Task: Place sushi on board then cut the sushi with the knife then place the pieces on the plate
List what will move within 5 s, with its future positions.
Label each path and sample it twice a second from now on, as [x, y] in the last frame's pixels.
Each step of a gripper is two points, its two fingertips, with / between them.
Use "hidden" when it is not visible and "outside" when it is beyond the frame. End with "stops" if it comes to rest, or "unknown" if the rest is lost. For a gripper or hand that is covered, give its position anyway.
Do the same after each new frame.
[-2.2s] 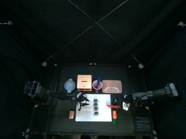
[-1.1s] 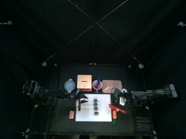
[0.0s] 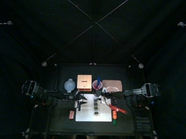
green sushi piece: [95, 101] [95, 101] [95, 101] [99, 96] [103, 91] [106, 88] stops
right gripper: [96, 96]/[96, 99] [95, 99]/[95, 102] [95, 100]/[95, 102] [99, 94]/[99, 97] [104, 89]/[102, 92] [105, 88]/[103, 90] [102, 92]/[101, 95] [99, 96]/[98, 99] [96, 100]/[96, 104] [95, 103]/[95, 106] [96, 102]/[96, 104]

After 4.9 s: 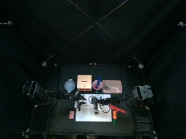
green sushi piece: [96, 104] [101, 97] [109, 88] [112, 87] [112, 87] [112, 87] [112, 87] [112, 87] [112, 87] [112, 87] hidden
green sushi piece: [96, 109] [96, 109] [96, 109] [96, 109] [96, 109] [96, 109] [96, 109] [96, 109] [96, 108] [100, 103] [110, 89]
right gripper: [95, 103]/[95, 106] [101, 96]/[100, 98] [109, 86]/[108, 88] [112, 85]/[110, 88] [110, 87]/[108, 90] [105, 92]/[104, 95] [100, 99]/[100, 102] [96, 107]/[97, 110] [95, 107]/[96, 109] [99, 101]/[99, 104] [110, 88]/[109, 90]

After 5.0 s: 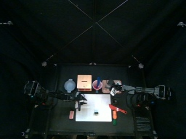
green sushi piece: [110, 89] [114, 86] stops
green sushi piece: [96, 113] [96, 113] [96, 113] [96, 113] [96, 113] [96, 113] [97, 113] [103, 103] [111, 90] [117, 83] [118, 84]
right gripper: [110, 88]/[109, 90] [114, 84]/[113, 86] [114, 84]/[112, 87] [110, 88]/[108, 91] [101, 105]/[101, 108] [96, 111]/[97, 114] [96, 112]/[97, 115] [102, 101]/[102, 104] [111, 88]/[110, 91] [117, 82]/[116, 84] [117, 82]/[115, 84]

